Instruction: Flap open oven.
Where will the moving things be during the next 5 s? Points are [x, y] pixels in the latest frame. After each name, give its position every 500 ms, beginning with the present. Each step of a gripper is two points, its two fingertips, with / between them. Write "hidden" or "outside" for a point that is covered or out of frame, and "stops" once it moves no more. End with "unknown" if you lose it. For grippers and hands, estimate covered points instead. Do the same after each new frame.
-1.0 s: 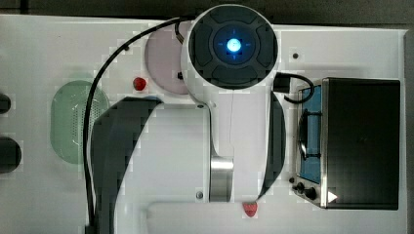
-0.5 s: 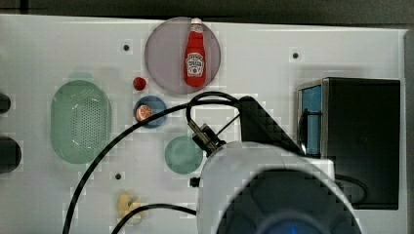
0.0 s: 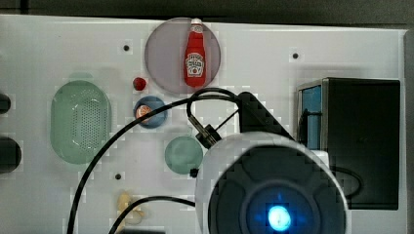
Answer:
blue oven door: [310, 134] [310, 134] [310, 134] [310, 134] [310, 134] [310, 134] [310, 134] [310, 134] [307, 134] [292, 134] [279, 132]
gripper: [238, 170]/[222, 153] [239, 173]/[227, 162] [273, 150]/[261, 144] [312, 141]/[300, 137] [325, 143]/[314, 140] [324, 142]/[313, 139] [325, 140]/[314, 139] [320, 138]/[308, 138] [306, 138]/[296, 138] [279, 132]/[270, 133] [254, 139]/[247, 140]

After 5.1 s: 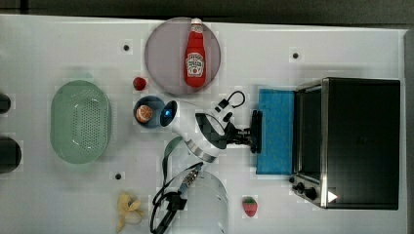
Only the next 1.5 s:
gripper: [253, 141]/[245, 142] [247, 141]/[239, 140] [220, 117]/[212, 110] [211, 100]/[203, 91]

